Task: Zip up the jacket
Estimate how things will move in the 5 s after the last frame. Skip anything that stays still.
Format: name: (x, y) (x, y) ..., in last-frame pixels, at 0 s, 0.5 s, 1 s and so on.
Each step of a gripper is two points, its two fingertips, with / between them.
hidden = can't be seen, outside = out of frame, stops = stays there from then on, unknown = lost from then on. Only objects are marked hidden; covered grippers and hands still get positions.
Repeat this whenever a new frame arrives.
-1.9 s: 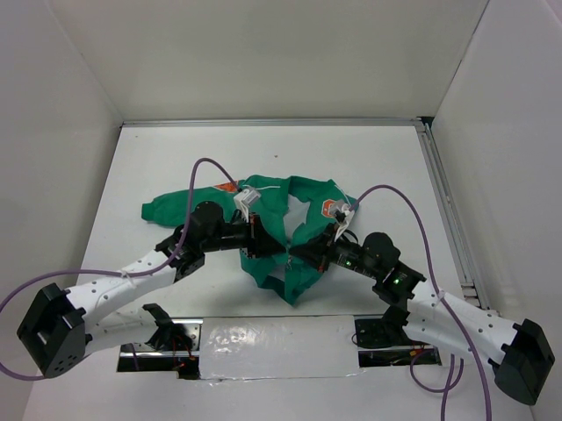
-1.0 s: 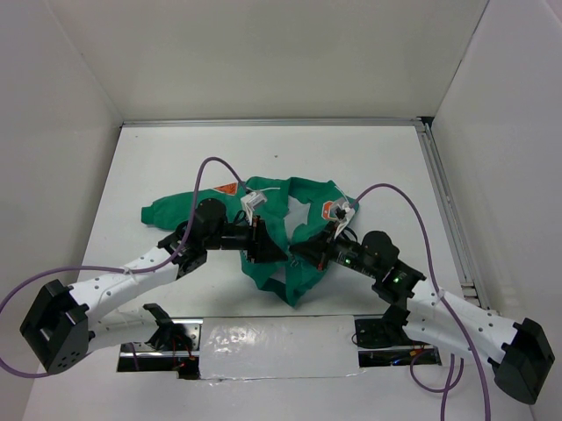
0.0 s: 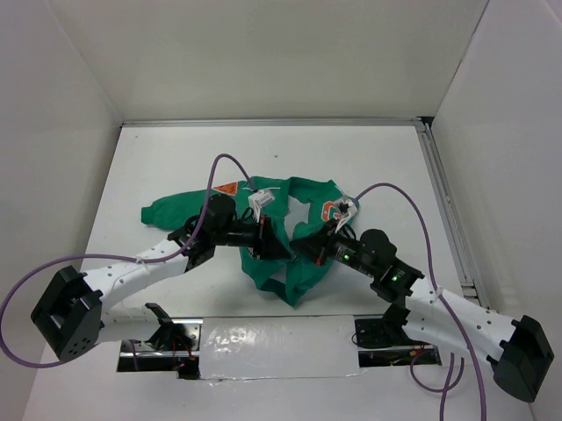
robot's left gripper: (290, 255)/(291, 255) (295, 257)/(296, 258) (295, 256)/(296, 257) (287, 249)/(288, 249) (283, 243)/(284, 243) (284, 245)/(285, 245) stops
robot's right gripper: (291, 241)/(291, 241) (294, 237)/(294, 237) (297, 238)/(305, 237) (300, 255)/(318, 248) (293, 260)/(311, 249) (299, 255)/(316, 246) (298, 245)/(311, 239) (289, 262)/(303, 253) (284, 255)/(297, 248) (293, 251)/(299, 248) (294, 250)/(297, 249)

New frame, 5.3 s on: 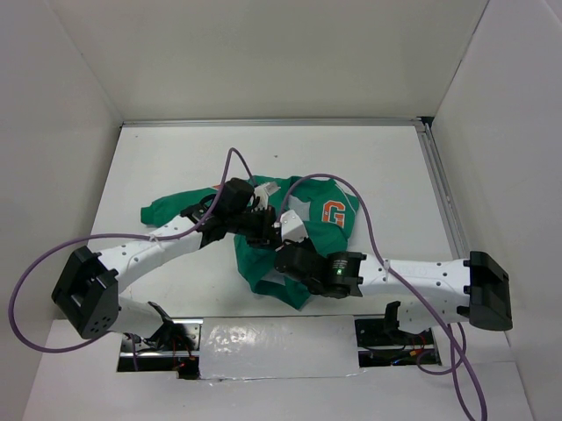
robot's right gripper: (293, 249)/(293, 249) (290, 258)/(306, 247) (289, 255)/(305, 243) (287, 249)/(301, 238) (286, 247)/(296, 238) (290, 246)/(290, 245) (292, 250)/(292, 250) (294, 252)/(294, 252) (290, 254)/(291, 252) (293, 244)/(293, 244) (292, 242)/(292, 242)

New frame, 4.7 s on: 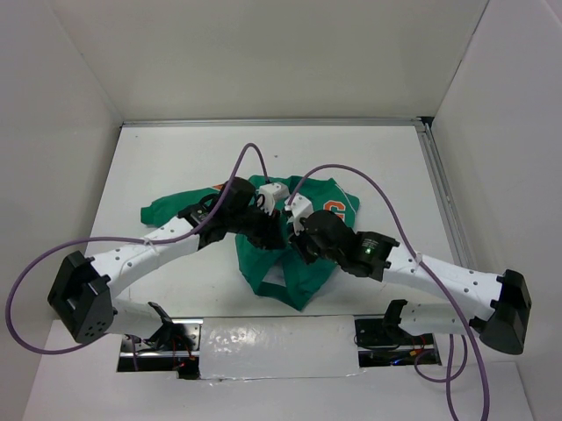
robot's left gripper: (284, 244)/(285, 245) (286, 246)/(287, 247) (282, 255)/(283, 257) (264, 254)/(282, 265) (242, 278)/(263, 275) (242, 291)/(260, 280) (256, 278)/(274, 285) (238, 269)/(260, 279) (249, 252)/(267, 266) (266, 255)/(266, 255) (264, 250)/(264, 250)
robot's right gripper: (292, 244)/(292, 244) (294, 239)/(294, 239) (291, 244)/(291, 244) (286, 252)/(286, 252) (272, 260)/(272, 260) (266, 269)/(266, 269) (264, 268)/(264, 268) (266, 265)/(266, 265) (265, 258)/(265, 258) (266, 252)/(266, 252) (273, 239)/(273, 239)

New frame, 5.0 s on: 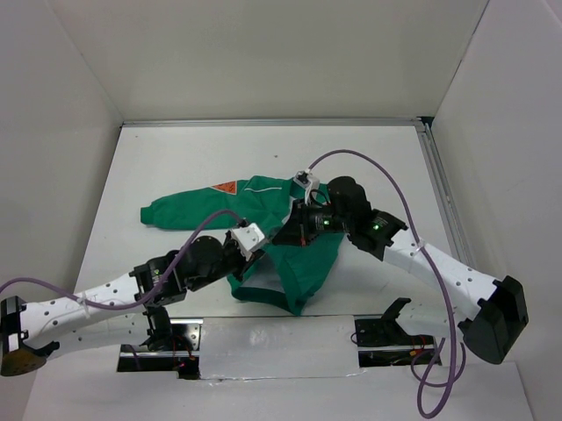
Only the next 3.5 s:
green jacket with orange G: (270, 232) (270, 232) (262, 232) (267, 216) (285, 208) stops
robot's left gripper: (264, 251)/(264, 251) (266, 251)/(266, 251) (259, 257)/(259, 257) (258, 253)/(258, 253) (258, 249)/(275, 268) (241, 237)/(263, 250) (212, 215)/(235, 214) unknown
robot's right gripper: (274, 239)/(274, 239) (285, 221)/(285, 221) (300, 180)/(300, 180) (301, 148)/(301, 148) (328, 135)/(344, 135) (350, 116)/(376, 124) (390, 163)/(414, 179) unknown

